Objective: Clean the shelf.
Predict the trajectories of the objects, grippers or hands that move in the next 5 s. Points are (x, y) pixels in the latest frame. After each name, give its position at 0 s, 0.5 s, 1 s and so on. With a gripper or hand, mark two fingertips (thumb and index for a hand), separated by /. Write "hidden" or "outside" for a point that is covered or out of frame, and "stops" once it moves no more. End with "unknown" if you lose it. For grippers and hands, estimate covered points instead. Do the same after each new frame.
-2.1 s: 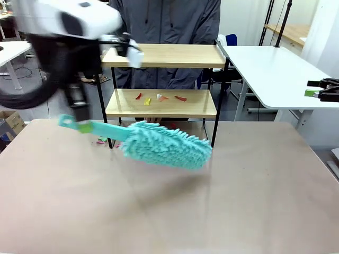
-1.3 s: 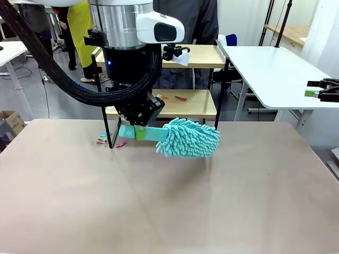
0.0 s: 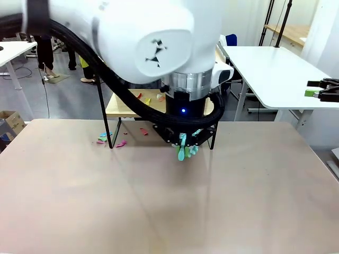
teal microfiber duster: (188, 139) (192, 136) (194, 134) (195, 138) (196, 140) (194, 140) (177, 143) (150, 149) (139, 148) (127, 147) (123, 144)
robot's left gripper: (187, 153)/(182, 152) (196, 148)/(192, 147) (198, 149)/(194, 149) (204, 158)/(200, 158) (203, 161)/(199, 161) (203, 161)/(199, 161) (185, 169)/(181, 169) (150, 176)/(146, 176) (116, 181)/(112, 181) (114, 176)/(110, 176) (116, 167)/(112, 166)

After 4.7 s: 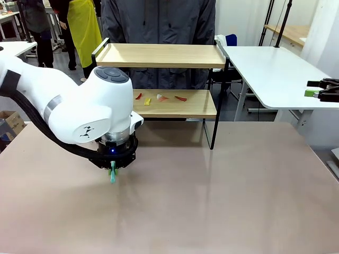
teal microfiber duster: (122, 147) (123, 143) (136, 142) (127, 150) (119, 159) (105, 164) (89, 168) (79, 171) stops
person's hand: outside outside outside outside outside outside outside outside (180, 87)/(182, 93) (168, 79)/(168, 89) (167, 85)/(167, 93)
robot's left gripper: (115, 174)/(111, 174) (115, 167)/(111, 166) (114, 167)/(110, 165) (104, 169)/(102, 166) (64, 171)/(62, 168) outside outside outside stops

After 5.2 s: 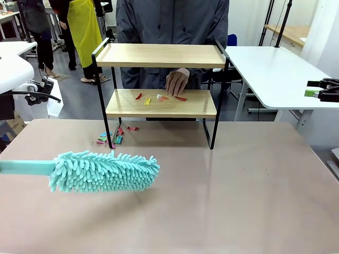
teal microfiber duster: (79, 171) (81, 170) (99, 157) (132, 136) (169, 113) (184, 104) (194, 98) (201, 99) (200, 104) (197, 106) (173, 109)
person's hand: (166, 87)/(167, 94) (166, 87)/(167, 94) (170, 78)/(172, 83) outside outside outside outside outside outside outside outside
robot's left gripper: outside outside (2, 169)/(2, 164) (66, 161)/(63, 157) (140, 135)/(134, 134) (178, 119)/(172, 119) (193, 115)/(188, 115) (206, 120)/(201, 120) (206, 127)/(202, 128) (204, 130)/(199, 130) (183, 133)/(179, 134)

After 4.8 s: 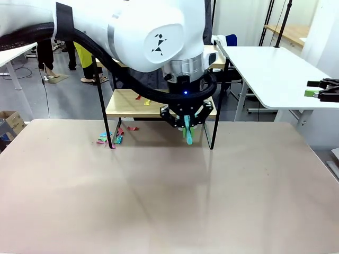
teal microfiber duster: (186, 110) (153, 109) (117, 110) (120, 107) (124, 104) (134, 101) (112, 125) (91, 149) (83, 159) stops
yellow paper scrap: (147, 101) hidden hidden hidden (81, 151) (81, 151) hidden hidden hidden hidden hidden
small red paper scrap: (139, 96) hidden hidden hidden (104, 132) stops
robot's left gripper: (192, 134)/(188, 135) (157, 133)/(153, 133) (113, 135)/(108, 135) (112, 132)/(108, 133) (123, 121)/(118, 121) (111, 122)/(106, 121) (75, 125)/(73, 123) (1, 144)/(2, 141) outside outside outside

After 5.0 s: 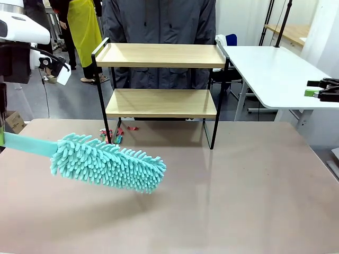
teal microfiber duster: (85, 160) (95, 152) (143, 136) (169, 126) (172, 126) (172, 126) (172, 126) (171, 127) (171, 128) stops
robot's left gripper: outside (10, 140)/(11, 137) (60, 136)/(61, 133) (92, 134)/(93, 131) (93, 135)/(94, 132) (93, 135)/(94, 132) (93, 135)/(94, 132) (92, 135)/(93, 132) (91, 135)/(92, 132) stops
robot's right gripper: (308, 85)/(306, 93) (311, 69)/(313, 77) (295, 73)/(307, 77) (275, 92)/(286, 96) (273, 96)/(285, 101) (257, 118)/(267, 130) (239, 110)/(247, 121) (218, 113)/(226, 125) (209, 120)/(211, 123) (210, 129)/(210, 130) (210, 129)/(211, 132)

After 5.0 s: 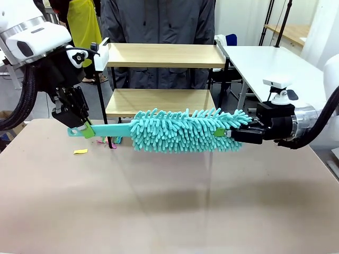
teal microfiber duster: (170, 130) (170, 131) (170, 131) (172, 121) (194, 71) (254, 7) (309, 19) (303, 62) (299, 83) (297, 86) (297, 86)
robot's left gripper: (90, 137)/(92, 130) (84, 131)/(89, 119) (38, 105)/(57, 91) (16, 106)/(39, 92) stops
robot's right gripper: (210, 129)/(211, 132) (210, 129)/(211, 132) (210, 130)/(211, 132) (210, 129)/(211, 132) (229, 76)/(230, 78) (298, 10)/(296, 11) outside/(338, 25) (327, 66)/(322, 67) (315, 94)/(312, 94) stops

